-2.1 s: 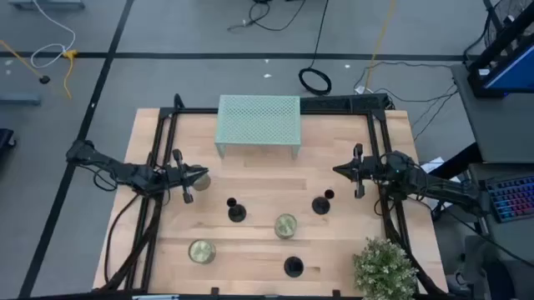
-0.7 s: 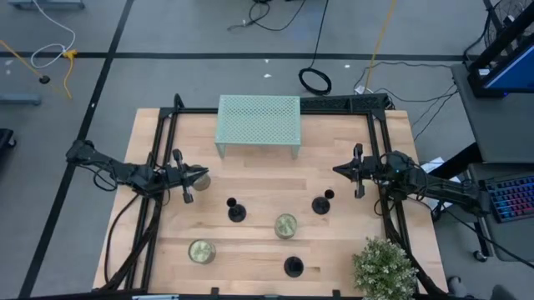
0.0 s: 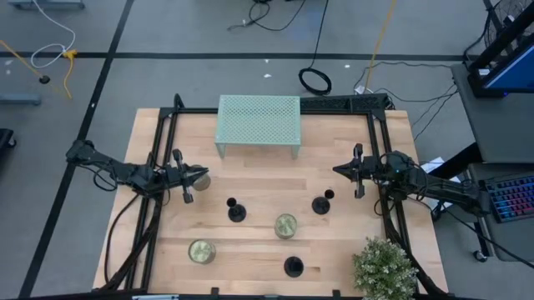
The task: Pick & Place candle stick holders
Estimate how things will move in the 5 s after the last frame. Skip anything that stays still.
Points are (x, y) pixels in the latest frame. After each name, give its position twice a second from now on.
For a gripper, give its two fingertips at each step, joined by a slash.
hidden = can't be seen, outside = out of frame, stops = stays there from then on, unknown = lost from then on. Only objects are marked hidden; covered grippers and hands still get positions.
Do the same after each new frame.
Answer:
robot's left gripper: (208, 169)/(208, 171) (208, 169)/(208, 171) (208, 169)/(208, 171) (208, 169)/(208, 171) (208, 169)/(208, 171) (208, 169)/(208, 171) (208, 169)/(208, 171) (208, 169)/(208, 171) (206, 165)/(207, 167) (206, 172)/(206, 177) (210, 175)/(210, 187)

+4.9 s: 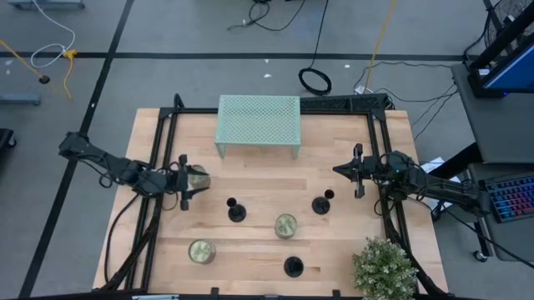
green glass candle jar: (199, 178) (199, 178) (199, 178) (199, 178) (205, 177) (220, 161) (234, 123) (228, 106) (234, 108) (234, 105) (234, 103)
robot's left gripper: (210, 175)/(210, 188) (204, 170)/(206, 180) (205, 172)/(209, 181) (202, 174)/(206, 181) (207, 182)/(208, 183) (230, 173)/(230, 173) (237, 125)/(237, 125) (232, 109)/(232, 109) (237, 109)/(237, 110) (235, 100)/(237, 104) (225, 125)/(226, 131)

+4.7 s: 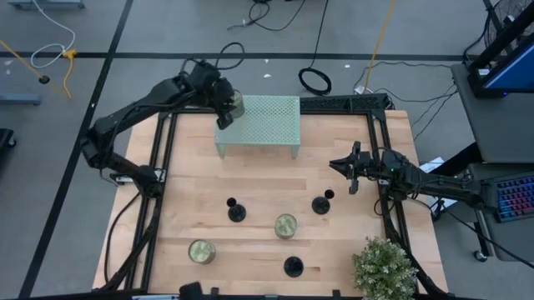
green glass candle jar: (202, 252) (202, 252) (202, 252) (202, 251) (205, 247) (207, 219) (228, 159) (260, 123) (264, 111) (261, 106) (259, 106)
robot's left gripper: (233, 101)/(235, 107) (219, 157)/(219, 163) (207, 220)/(206, 227) (202, 237)/(201, 243) (201, 240)/(201, 240) (204, 205)/(204, 205) (229, 149)/(229, 149) (266, 111)/(266, 111) (260, 95)/(260, 95) (258, 92)/(258, 92) (257, 88)/(258, 91)
robot's right gripper: (329, 166)/(330, 164) (329, 173)/(329, 168) (325, 175)/(325, 170) stops

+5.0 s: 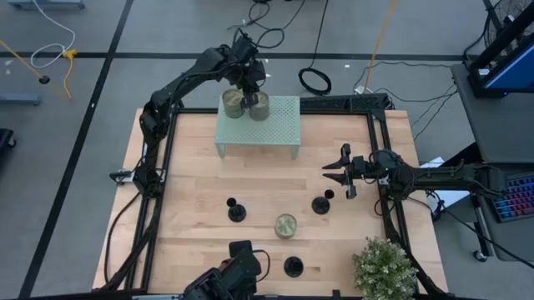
green glass candle jar: (285, 226) (285, 226) (285, 226) (285, 226) (285, 226) (282, 213) (277, 191) (272, 169) (277, 144) (283, 119) (287, 108)
robot's left gripper: (257, 88)/(258, 91) (257, 82)/(258, 86) (241, 80)/(242, 85) (208, 124)/(208, 129) (210, 153)/(210, 157) (210, 155)/(210, 159) (210, 154)/(209, 157) (217, 151)/(217, 155) stops
robot's right gripper: (323, 175)/(323, 169) (327, 181)/(326, 173) (308, 201)/(304, 190) (292, 219)/(288, 210) (294, 235)/(288, 226) (292, 233)/(289, 230) (293, 233)/(292, 233) (281, 189)/(281, 189) (286, 122)/(286, 122) (289, 116)/(289, 116) (288, 112)/(288, 112)

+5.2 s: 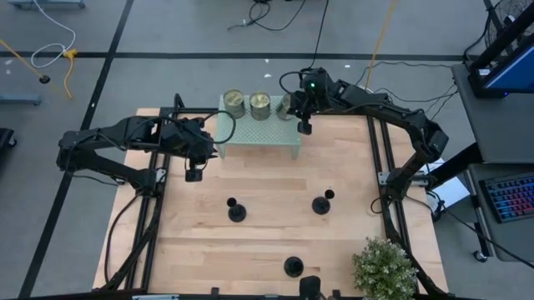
black candlestick holder: (236, 211) (236, 211) (236, 211) (236, 211) (236, 211) (236, 211) (236, 211) (236, 211) (236, 211) (237, 210) (238, 185)
robot's left gripper: (217, 151)/(217, 155) (217, 151)/(217, 155) (217, 151)/(217, 155) (216, 149)/(216, 154) (216, 158)/(216, 162) (215, 156)/(216, 160) (223, 195)/(224, 199) (223, 202)/(223, 207) (235, 205)/(235, 218) (241, 207)/(241, 209) (242, 181)/(242, 182)
robot's right gripper: (287, 111)/(287, 111) (287, 112)/(287, 109) (281, 109)/(282, 104) (300, 120)/(301, 116) (296, 115)/(297, 111) (297, 122)/(298, 118) (299, 159)/(299, 150) (294, 174)/(293, 160) stops

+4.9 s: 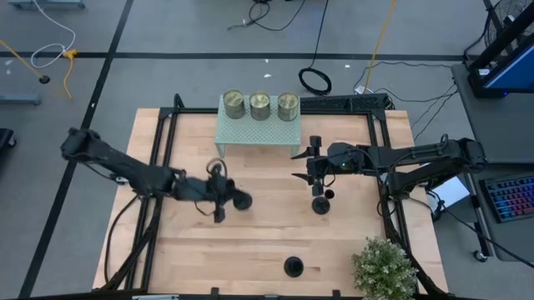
black candlestick holder: (239, 197) (233, 139) (230, 127) stops
black candlestick holder: (293, 267) (293, 267) (293, 267) (293, 267) (293, 267) (293, 267) (293, 267) (293, 267) (293, 267) (276, 225) (254, 160)
robot's left gripper: (244, 194)/(244, 195) (237, 134)/(237, 135) (234, 121)/(235, 122) (234, 119)/(235, 120) (231, 119)/(234, 125) (223, 124)/(227, 132) (221, 135)/(225, 142) stops
robot's right gripper: (292, 172)/(292, 158) (292, 172)/(292, 158) (292, 173)/(292, 159) (292, 176)/(291, 162) (290, 214)/(284, 201) (307, 249)/(296, 237) (302, 260)/(291, 249) (300, 271)/(289, 260) (295, 274)/(287, 265) (279, 254)/(279, 253) (262, 141)/(262, 141)

